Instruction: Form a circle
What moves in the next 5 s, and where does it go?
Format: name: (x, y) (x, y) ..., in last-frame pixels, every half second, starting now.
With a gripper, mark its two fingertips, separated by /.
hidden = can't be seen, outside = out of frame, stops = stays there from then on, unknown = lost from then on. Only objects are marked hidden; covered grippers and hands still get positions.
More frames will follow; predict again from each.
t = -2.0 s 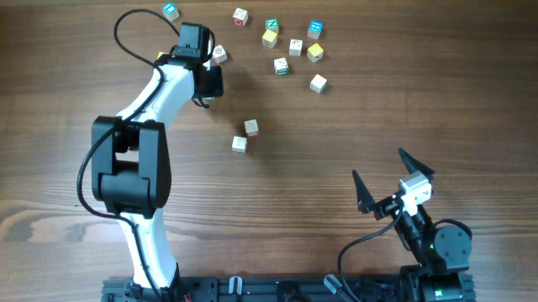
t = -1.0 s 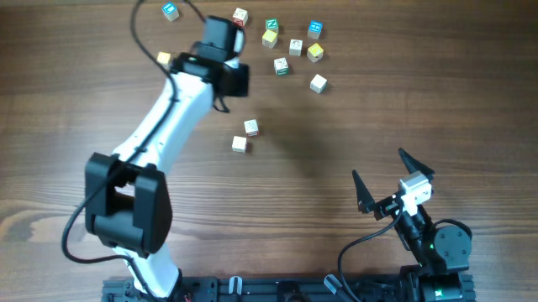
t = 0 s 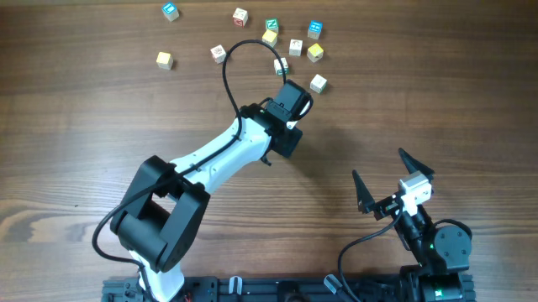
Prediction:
robot's left gripper: (276, 132)/(284, 138) (274, 130)/(282, 135) (272, 130)/(280, 135) (265, 126)/(274, 132) (265, 126)/(276, 134) (263, 119)/(278, 130) (263, 107)/(278, 117) (157, 86)/(197, 73) (108, 103)/(143, 79) stops
robot's right gripper: (355, 171)/(397, 150) (355, 171)/(397, 150) (355, 171)/(397, 150) (355, 171)/(397, 150) (355, 171)/(397, 150) (355, 171)/(397, 150) (355, 171)/(397, 150) (355, 171)/(397, 150) (357, 169)/(399, 146) (359, 78)/(401, 75) (306, 90)/(320, 94)

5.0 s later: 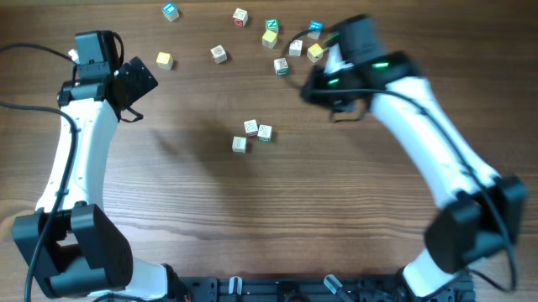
robot's right gripper: (301, 94)/(314, 98) (267, 109)/(290, 113) (267, 126)/(296, 124) (265, 142)/(276, 122) (263, 141)/(271, 120) (262, 143)/(270, 123) (266, 146)/(272, 132) (262, 142)/(271, 123) stops

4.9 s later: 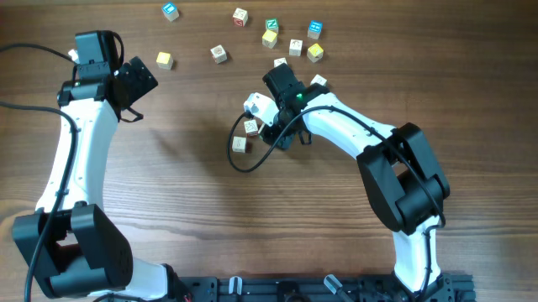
robot's left gripper: (108, 103)/(143, 79) (108, 103)/(143, 79) (108, 103)/(143, 79) (108, 103)/(143, 79) (108, 103)/(143, 79) (108, 103)/(143, 79) (108, 103)/(143, 79) (108, 102)/(143, 78) (169, 128)/(185, 118) (219, 139)/(238, 136) (227, 145)/(249, 145)
robot's right gripper: (266, 141)/(273, 129) (264, 137)/(269, 128) (266, 141)/(272, 131) (262, 142)/(269, 132) (263, 137)/(270, 128) (261, 140)/(273, 125) (292, 81)/(312, 70) (361, 70)/(402, 67) stops

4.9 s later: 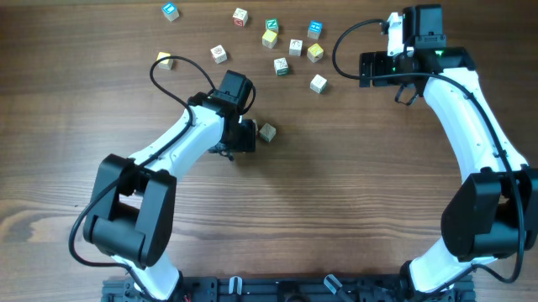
robot's left gripper: (227, 145)/(249, 145) (231, 145)/(247, 145) (233, 143)/(246, 144) (234, 141)/(246, 143) (235, 140)/(247, 143) (235, 140)/(247, 143) (231, 139)/(251, 143) (189, 97)/(215, 93) (119, 115)/(153, 92) stops
robot's right gripper: (361, 70)/(402, 67) (361, 70)/(402, 67) (361, 70)/(402, 67) (361, 70)/(402, 67) (361, 70)/(401, 67) (361, 70)/(402, 67) (361, 70)/(402, 67) (361, 70)/(401, 67) (361, 70)/(401, 67) (350, 50)/(388, 48) (305, 78)/(328, 69)

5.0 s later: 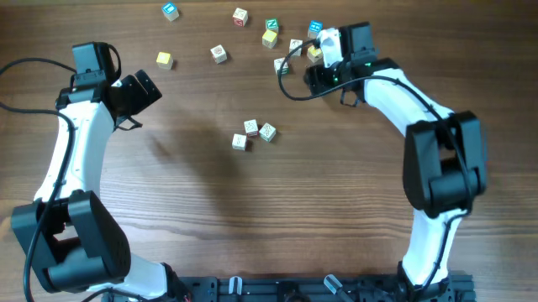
robot's right gripper: (305, 78)/(328, 69) (314, 87)/(323, 83) (307, 103)/(317, 98) (251, 161)/(261, 157) (254, 157)/(264, 154) (249, 156)/(259, 153) (247, 156)/(261, 153) (245, 157)/(263, 153) (245, 156)/(262, 152) (242, 132)/(261, 127) (271, 124)/(271, 124)

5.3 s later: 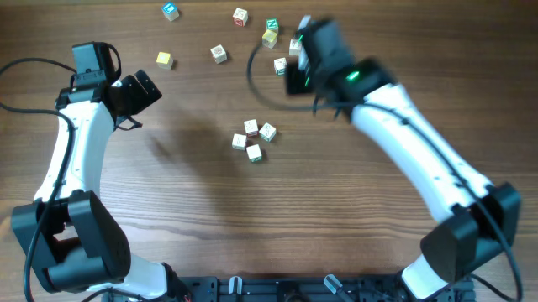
white block with green letters: (281, 66) hidden hidden hidden hidden (284, 157) (278, 161) stops
robot's right gripper: (291, 69)/(299, 68) (261, 59)/(297, 49) (268, 68)/(294, 58) (278, 67)/(284, 65) (304, 86)/(313, 82) (280, 167)/(288, 161) (272, 169)/(288, 155) (285, 174)/(285, 173) (283, 175)/(285, 173) (278, 182)/(308, 164) (290, 151)/(294, 149)

